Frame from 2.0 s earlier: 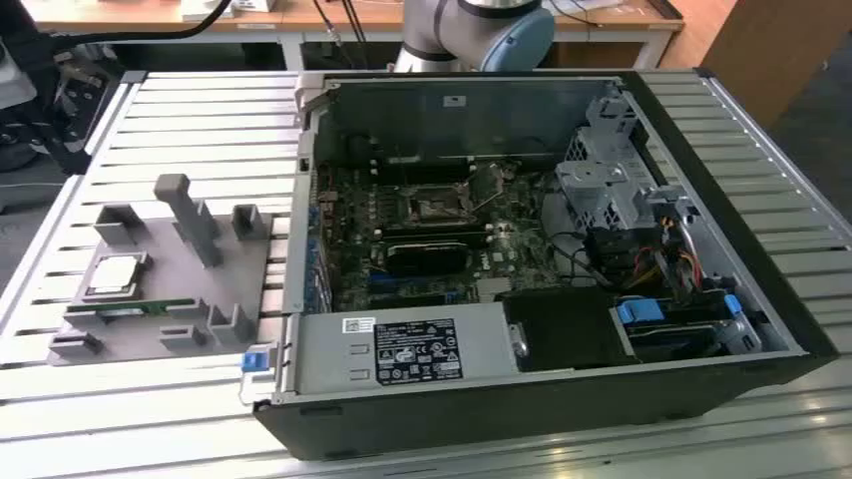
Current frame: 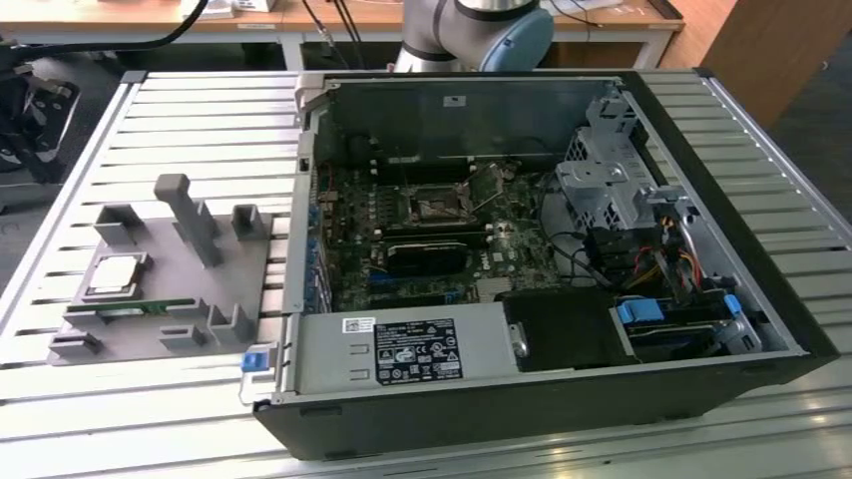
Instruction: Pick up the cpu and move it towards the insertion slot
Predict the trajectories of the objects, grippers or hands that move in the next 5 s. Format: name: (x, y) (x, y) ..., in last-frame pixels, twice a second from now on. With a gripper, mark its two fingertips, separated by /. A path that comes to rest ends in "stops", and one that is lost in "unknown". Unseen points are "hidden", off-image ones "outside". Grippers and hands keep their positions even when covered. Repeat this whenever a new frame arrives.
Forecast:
black two-finger gripper: (0, 184)/(52, 180) (0, 190)/(62, 186) (1, 195)/(75, 191) (4, 200)/(89, 196) (10, 204)/(95, 200) (16, 208)/(102, 204) (21, 213)/(108, 208) (19, 216)/(107, 209) (20, 219)/(107, 212) (21, 222)/(109, 216) (24, 226)/(111, 220)

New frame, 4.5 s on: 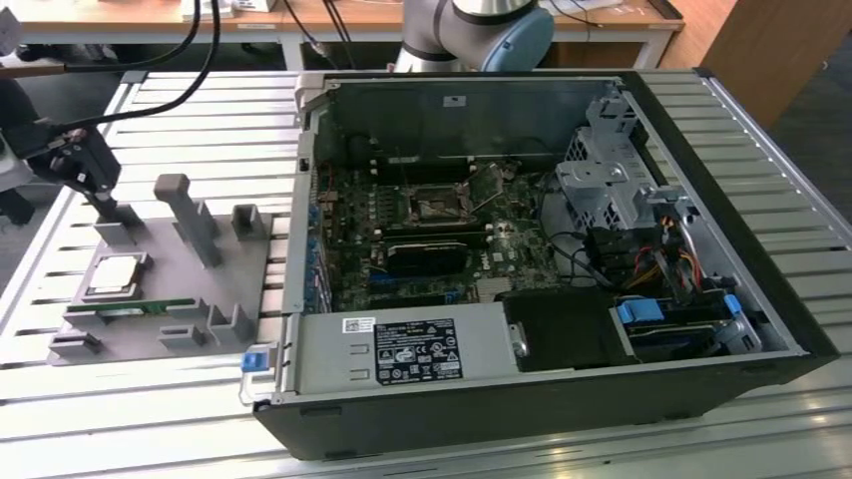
black two-finger gripper: (21, 222)/(109, 216) (24, 226)/(111, 220) (26, 231)/(113, 224) (29, 236)/(115, 229) (32, 242)/(117, 236) (37, 248)/(120, 242) (42, 253)/(123, 246) (45, 256)/(125, 250) (47, 259)/(127, 253) stops

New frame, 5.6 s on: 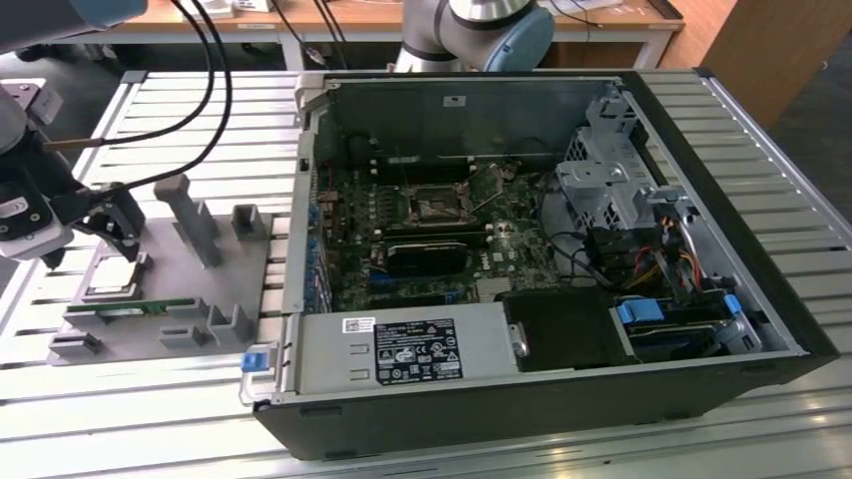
black two-finger gripper: (53, 266)/(132, 259) (55, 268)/(133, 262) (56, 271)/(135, 264) (58, 273)/(136, 266) (59, 275)/(137, 268) (61, 276)/(138, 269) (63, 277)/(139, 271) (64, 279)/(140, 272) (67, 280)/(141, 273) (73, 281)/(140, 274) (79, 282)/(139, 275)

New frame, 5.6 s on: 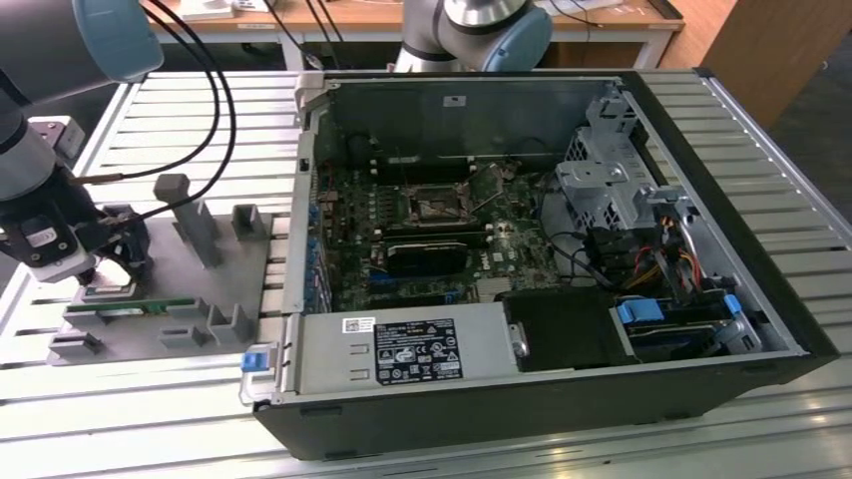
square silver CPU: (115, 274) (114, 274) (114, 274) (113, 274) (110, 271) (108, 269) (106, 267) (104, 265) stops

